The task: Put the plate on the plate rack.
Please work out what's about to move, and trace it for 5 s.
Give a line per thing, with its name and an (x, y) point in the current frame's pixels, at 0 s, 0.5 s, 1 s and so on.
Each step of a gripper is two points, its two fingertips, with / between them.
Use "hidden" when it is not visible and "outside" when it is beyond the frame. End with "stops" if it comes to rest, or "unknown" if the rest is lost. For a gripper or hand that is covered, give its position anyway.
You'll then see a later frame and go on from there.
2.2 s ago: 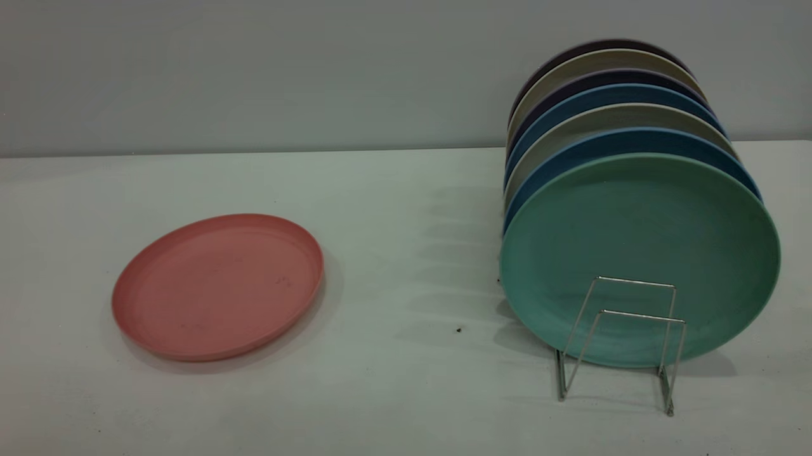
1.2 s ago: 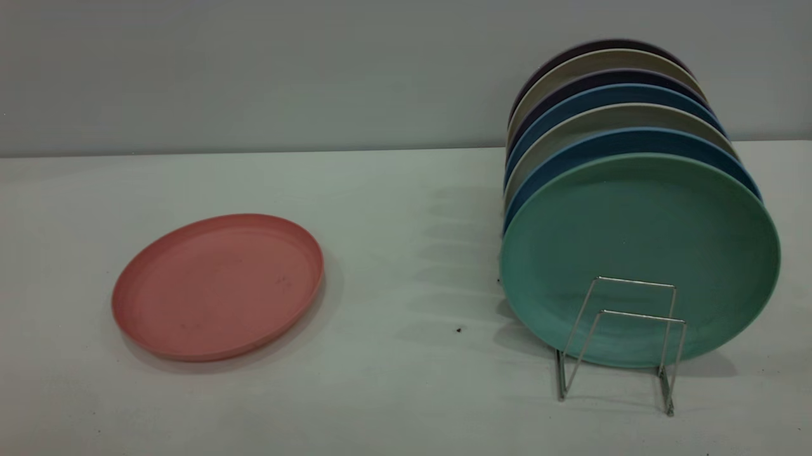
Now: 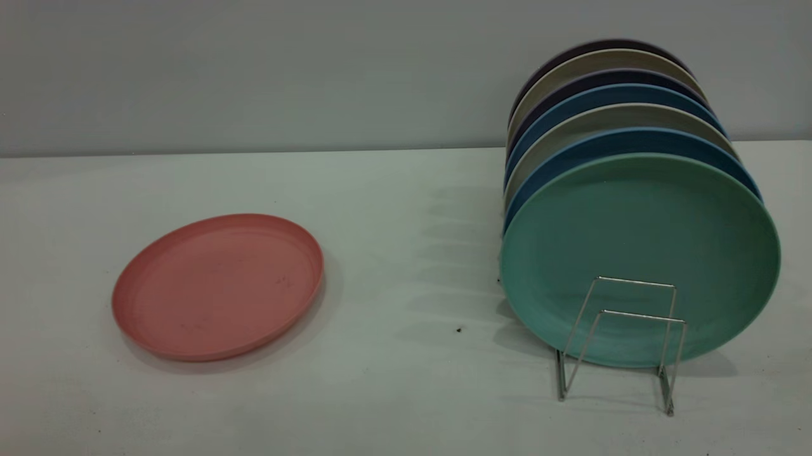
robot's left gripper: outside outside outside outside outside (3, 279)/(61, 272) (66, 279)/(116, 269) (100, 289)/(140, 281) (118, 300)/(154, 292) (142, 294)/(159, 291) (146, 274)/(149, 273)
robot's right gripper: outside outside outside outside outside (797, 225)/outside (789, 215)/outside (785, 205)/(811, 197) (781, 198)/(808, 191) (775, 194)/(803, 188) (775, 194)/(802, 188)

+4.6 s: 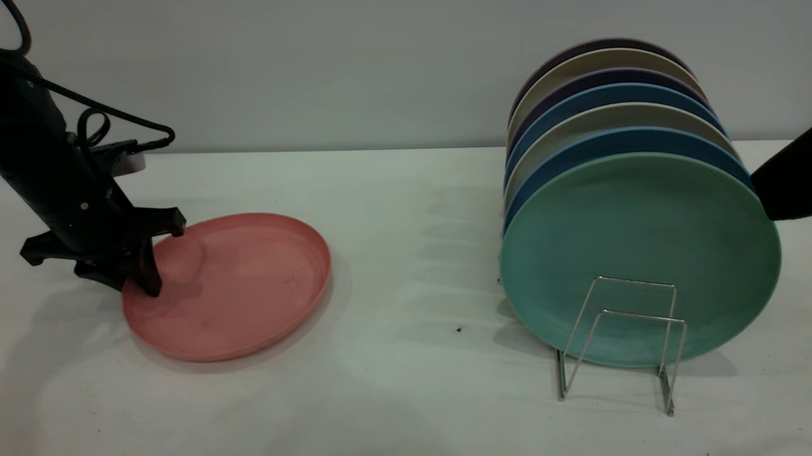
pink plate: (227, 286) (219, 283) (219, 284) (244, 281) (283, 282) (329, 292) (350, 334) (364, 347) (383, 338) (397, 329) (403, 333)
robot's left gripper: (144, 294)/(156, 291) (143, 259)/(146, 259) (156, 215)/(157, 216) (194, 199)/(195, 200) (244, 171)/(244, 172) (289, 171)/(289, 172) (318, 210)/(318, 212) (336, 222)/(336, 223) (341, 212)/(341, 213) (353, 206)/(353, 208) (346, 214)/(349, 228)
robot's right gripper: (775, 194)/(802, 188) (775, 195)/(802, 189) (755, 173)/(776, 164) (709, 177)/(724, 167) (628, 180)/(639, 174) (546, 232)/(564, 224) (492, 260)/(520, 244) (496, 248)/(526, 231) (474, 292)/(506, 279) (473, 281)/(480, 279) (475, 283)/(481, 281)

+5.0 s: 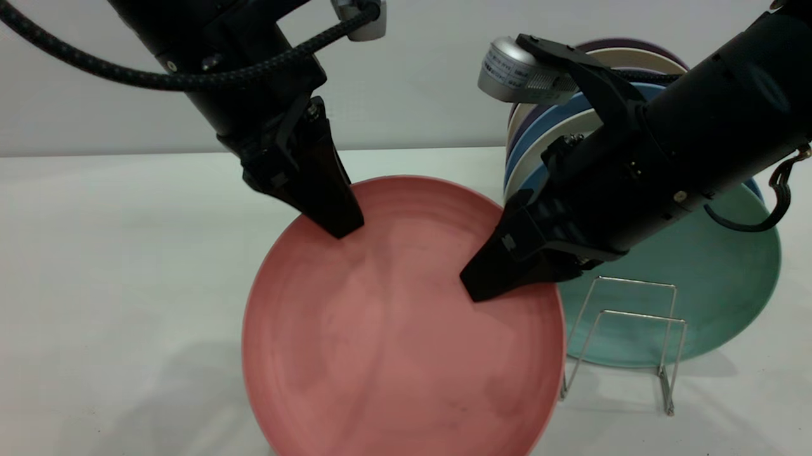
pink plate: (403, 333) (431, 370) (508, 362) (631, 355) (684, 323) (685, 249) (676, 212) (664, 210) (651, 256) (645, 301) (644, 312)
robot's left gripper: (345, 214)/(349, 232) (243, 179)/(272, 203) (168, 155)/(201, 161) (158, 139)/(199, 138) (165, 163)/(208, 159) stops
robot's right gripper: (475, 284)/(481, 281) (492, 310)/(498, 306) (532, 313)/(537, 308) (669, 273)/(672, 266) (733, 235)/(735, 224) (723, 162)/(723, 149) (708, 111)/(708, 98) (681, 126)/(682, 113) (656, 187)/(656, 175) (629, 242)/(630, 224) (627, 238)/(638, 190)

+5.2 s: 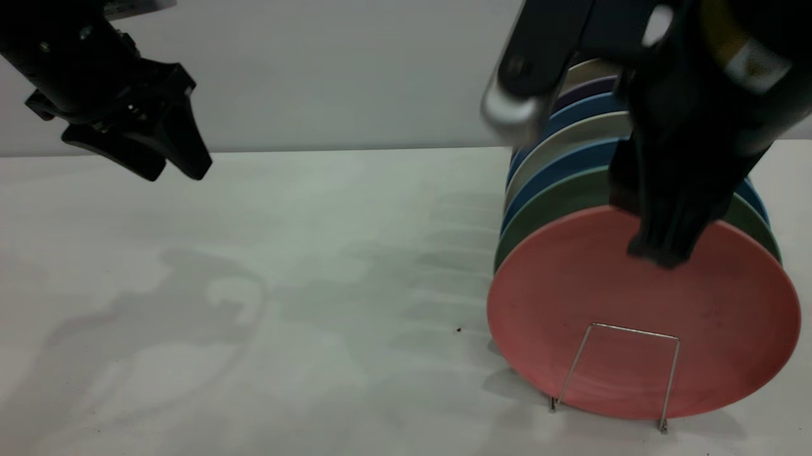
robot's left gripper: (160, 170)/(202, 169) (114, 139)/(155, 147) outside/(44, 45) outside outside outside outside outside outside outside outside
robot's right gripper: (630, 200)/(646, 151) (637, 186)/(666, 141) (747, 71)/(782, 44) outside outside outside outside outside outside outside outside

